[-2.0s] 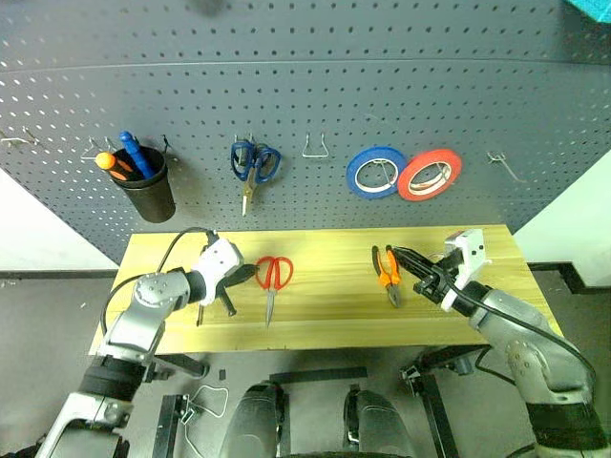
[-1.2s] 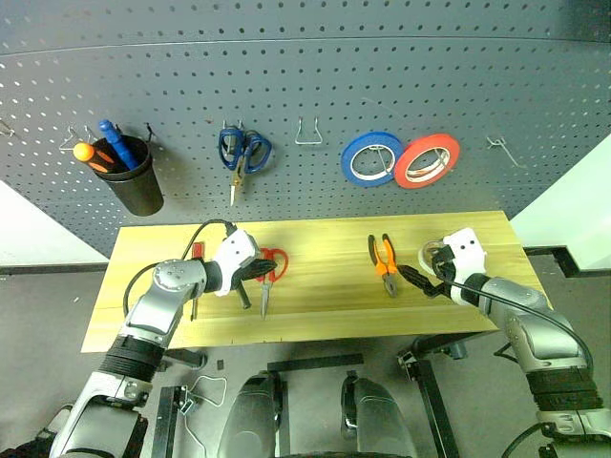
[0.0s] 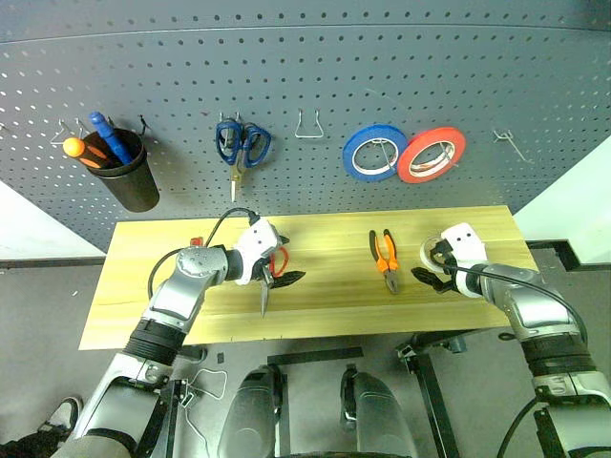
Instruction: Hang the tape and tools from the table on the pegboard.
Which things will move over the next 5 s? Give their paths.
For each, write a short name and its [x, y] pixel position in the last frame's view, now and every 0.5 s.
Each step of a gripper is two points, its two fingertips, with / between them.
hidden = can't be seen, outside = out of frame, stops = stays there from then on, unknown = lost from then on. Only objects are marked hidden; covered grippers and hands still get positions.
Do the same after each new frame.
white tape roll: [438, 254] [440, 249] [443, 247] [444, 244] [463, 242] [507, 238] [553, 227] [557, 199] [562, 172] [561, 152] [545, 157]
orange and black pliers: [386, 260] [387, 257] [389, 253] stops
red-handled scissors: [267, 274] [265, 270] [267, 265] stops
left gripper: [290, 240]/[306, 273] [292, 250]/[311, 284] [279, 266]/[301, 298] [276, 268]/[299, 300] [277, 256]/[300, 288] [284, 226]/[308, 263] [295, 201]/[320, 243] [295, 197]/[321, 238] [296, 192]/[322, 232] stops
right gripper: [411, 270]/[438, 245] [401, 263]/[429, 241] [406, 264]/[432, 240] [412, 261]/[432, 241] [432, 256]/[447, 243] [480, 246]/[490, 239] [525, 231]/[532, 227] [526, 204]/[535, 200] [526, 176]/[539, 174] [523, 157]/[538, 155] [509, 162]/[523, 160]

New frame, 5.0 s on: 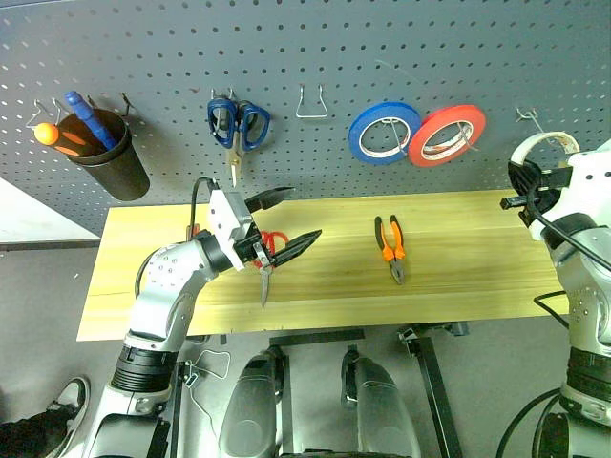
white tape roll: [545, 157] [529, 144] [515, 134] [525, 134] [522, 124] [525, 103] [526, 101] [529, 100] [526, 98] [524, 97] [521, 96]
orange and black pliers: [391, 249] [391, 249] [392, 249] [391, 248] [387, 243] [385, 232] stops
red-handled scissors: [266, 261] [266, 261] [267, 261] [266, 261] [261, 259] [254, 252] stops
red-handled screwdriver: [191, 264] [191, 264] [192, 264] [191, 264] [185, 262] [174, 257] stops
left gripper: [296, 188]/[323, 230] [297, 184]/[325, 227] [298, 178]/[327, 221] [292, 190]/[319, 232] [279, 222]/[304, 260] [269, 257]/[293, 291] [274, 256]/[297, 291] [277, 259]/[299, 294] stops
right gripper: [509, 162]/[523, 160] [495, 151]/[510, 149] [469, 151]/[490, 143] [452, 174]/[499, 161] [426, 214]/[464, 197] [390, 245]/[406, 219] [379, 238]/[395, 209] [355, 227]/[372, 198] [358, 226]/[370, 198] stops

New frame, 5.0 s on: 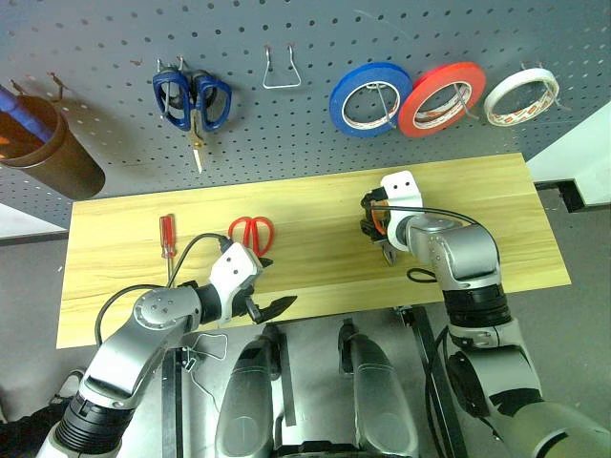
white tape roll: [521, 96] [523, 94] [524, 93] [530, 93] [534, 97] [529, 106] [524, 109] [517, 110] [510, 111] stops
orange and black pliers: [383, 228] [383, 226] [377, 221] [379, 192] [390, 211] [364, 72] [323, 3] [298, 10] [273, 16] [281, 19] [279, 18]
left gripper: [273, 261]/[298, 297] [271, 260]/[296, 296] [270, 260]/[295, 294] [271, 246]/[296, 280] [273, 226]/[300, 260] [267, 175]/[303, 209] [243, 163]/[285, 193] [244, 164]/[286, 194] stops
right gripper: [360, 223]/[370, 194] [364, 229]/[369, 198] [370, 230]/[380, 212] [369, 203]/[383, 191] [379, 225]/[404, 212] [346, 113]/[380, 88] [310, 0]/[332, 0] [278, 7]/[305, 5] [245, 14]/[279, 10] [255, 16]/[286, 13] [252, 16]/[284, 13]

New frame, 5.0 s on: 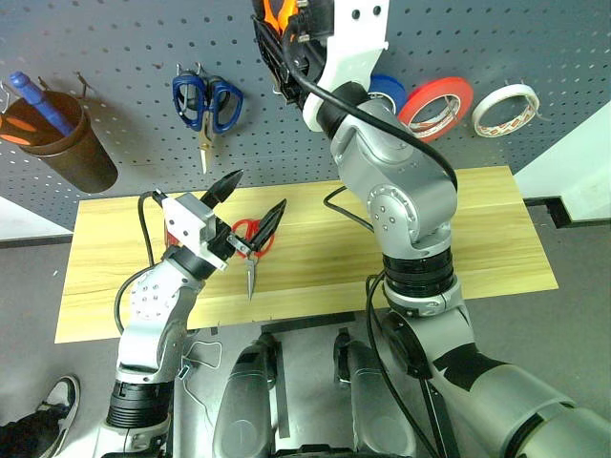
white tape roll: [506, 111] [505, 110] [501, 108] [501, 107] [505, 110] [491, 136] [480, 153] [479, 156] [484, 152] [489, 148] [492, 146]
orange and black pliers: [279, 18] [288, 11] [287, 29] [286, 47] [289, 60] [298, 93] [301, 115] [305, 117] [305, 113] [305, 108] [307, 105]
red-handled scissors: [252, 252] [252, 252] [251, 251] [250, 251] [252, 250] [257, 264] [259, 273] [263, 272] [265, 270] [266, 267] [269, 266]
red-handled screwdriver: [173, 258] [172, 258] [171, 258] [171, 257] [174, 257] hidden hidden [191, 275] [189, 274] stops
left gripper: [243, 169]/[286, 198] [243, 170]/[286, 199] [243, 172]/[286, 201] [243, 174]/[286, 202] [247, 173]/[290, 203] [253, 169]/[291, 203] [249, 199]/[286, 226] [232, 269]/[272, 272] [230, 274]/[268, 277] [229, 279]/[264, 282] [236, 271]/[271, 273]
right gripper: [252, 16]/[284, 13] [263, 10]/[294, 8] [264, 29]/[296, 26] [261, 42]/[304, 36] [262, 52]/[315, 37] [301, 115]/[347, 89] [342, 191]/[380, 158] [335, 239]/[370, 211] [331, 243]/[367, 216] [327, 246]/[364, 220] [330, 253]/[367, 227]

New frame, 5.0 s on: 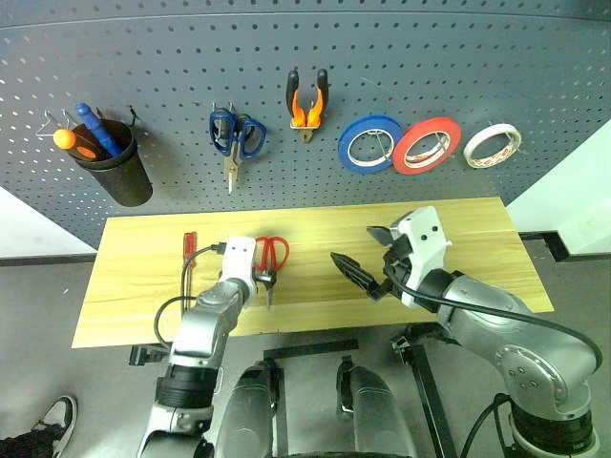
white tape roll: [492, 146] [491, 145] [492, 146] [492, 146] [492, 146] [486, 152] [479, 157] stops
orange and black pliers: [307, 105] [305, 105] [306, 105] [307, 105] [307, 105] [306, 113] [305, 121] stops
red-handled scissors: [269, 266] [273, 264] [274, 264] [274, 262] [278, 243] [263, 213] [242, 187] [228, 172] [226, 170] [232, 171] [241, 171]
left gripper: [236, 271]/[271, 273] [256, 273]/[294, 275] [262, 274]/[283, 275] [268, 273]/[276, 274] [270, 255]/[277, 257] [252, 227]/[264, 230] [227, 201]/[244, 206] [214, 186]/[231, 190] [211, 183]/[228, 187] [217, 183]/[234, 186] [228, 182]/[243, 185]
right gripper: [330, 253]/[367, 227] [329, 252]/[366, 227] [330, 251]/[367, 226] [328, 248]/[365, 222] [335, 238]/[371, 212] [341, 232]/[378, 205] [346, 228]/[382, 200] [346, 230]/[383, 203] [339, 222]/[375, 192] stops

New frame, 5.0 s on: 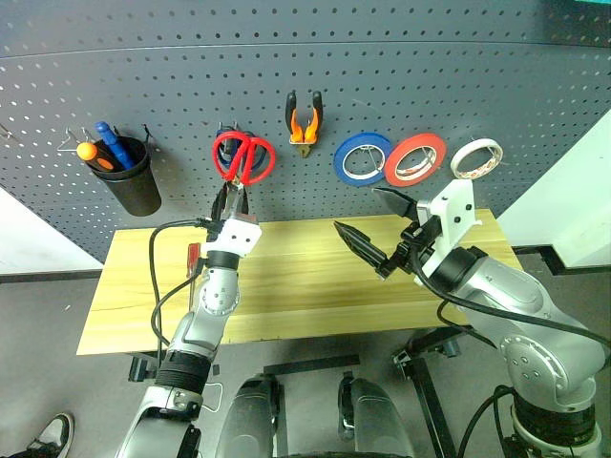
white tape roll: [476, 159] [476, 159] [476, 159] [477, 158] [479, 156] [479, 153] [484, 151] [485, 151] [479, 161] [473, 171] [469, 185]
orange and black pliers: [305, 124] [304, 124] [305, 124] [303, 122] [304, 119] [302, 116] [305, 114] [305, 113] [306, 124] [308, 135] [312, 150]
red-handled scissors: [241, 171] [245, 156] [237, 167] [235, 165] [235, 162] [230, 160] [231, 157] [233, 157] [238, 165] [243, 173] [249, 184]
red-handled screwdriver: [192, 280] [192, 280] [192, 280] [192, 279] [191, 277] [188, 277] [189, 275] [191, 276] [201, 265] [212, 254] [195, 177]
left gripper: [228, 182]/[243, 185] [236, 167]/[251, 170] [208, 174]/[248, 182] [190, 212]/[235, 220] [173, 254]/[219, 258] [162, 261]/[205, 264] [174, 260]/[200, 262] [185, 263]/[195, 264] [197, 254]/[207, 257] [209, 245]/[220, 249] [190, 169]/[205, 172]
right gripper: [334, 221]/[372, 188] [334, 221]/[373, 188] [334, 220]/[373, 188] [332, 230]/[370, 197] [332, 239]/[367, 207] [332, 245]/[368, 214] [335, 248]/[370, 216] [331, 242]/[366, 210] [328, 242]/[359, 206] [325, 241]/[352, 201] [318, 257]/[340, 211]

